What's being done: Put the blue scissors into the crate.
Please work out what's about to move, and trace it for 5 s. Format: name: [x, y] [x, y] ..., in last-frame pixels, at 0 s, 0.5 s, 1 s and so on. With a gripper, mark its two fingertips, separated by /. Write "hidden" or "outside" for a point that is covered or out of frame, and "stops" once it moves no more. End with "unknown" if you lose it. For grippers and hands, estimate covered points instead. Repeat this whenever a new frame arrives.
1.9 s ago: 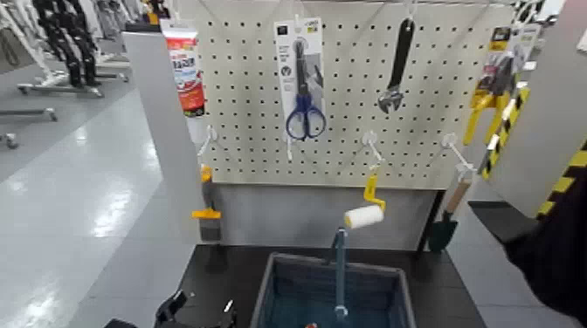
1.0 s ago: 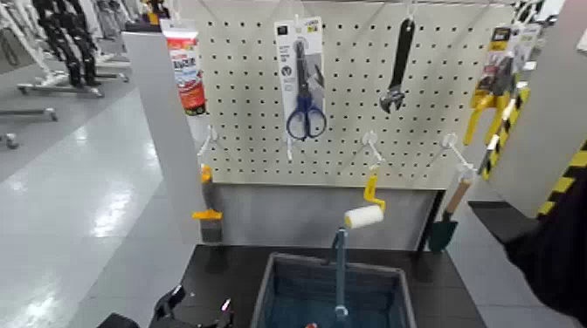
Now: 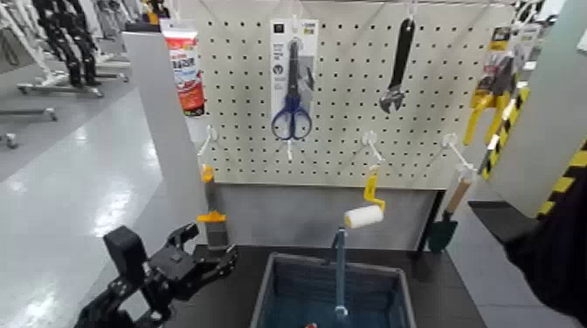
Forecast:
blue scissors on white card: [293, 80] [299, 80] [290, 79] [299, 80] [300, 80] [290, 79] [293, 79] [292, 78] [289, 76] [294, 63] [304, 53]
robot's left gripper: [198, 229]/[237, 250] [215, 189]/[247, 211] [236, 160]/[264, 185] [248, 136]/[276, 163] [256, 112]/[284, 140] [267, 90]/[293, 121] [281, 72]/[302, 98] [295, 77]/[299, 82] [296, 78]/[297, 79] [298, 61]/[299, 62] [311, 54]/[312, 56]

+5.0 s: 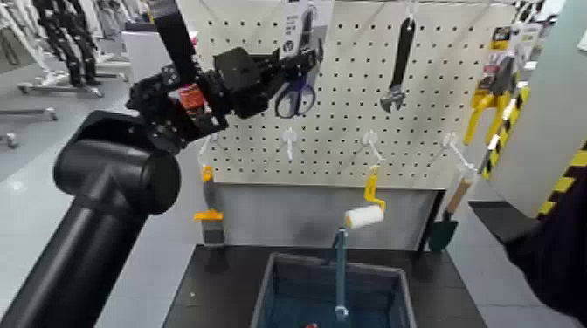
blue scissors on white card: [304, 53] [316, 121] [310, 181] [311, 225] [311, 249] [310, 276] [309, 308] [309, 324] stops
robot's left gripper: [311, 54]/[312, 56] [323, 122]/[323, 123] [318, 181]/[319, 181] [319, 223]/[320, 223] [321, 248]/[321, 249] [319, 265]/[319, 266] [310, 260]/[323, 275] [289, 248]/[315, 278] [252, 247]/[288, 276] [204, 277]/[250, 299] [190, 303]/[236, 325]

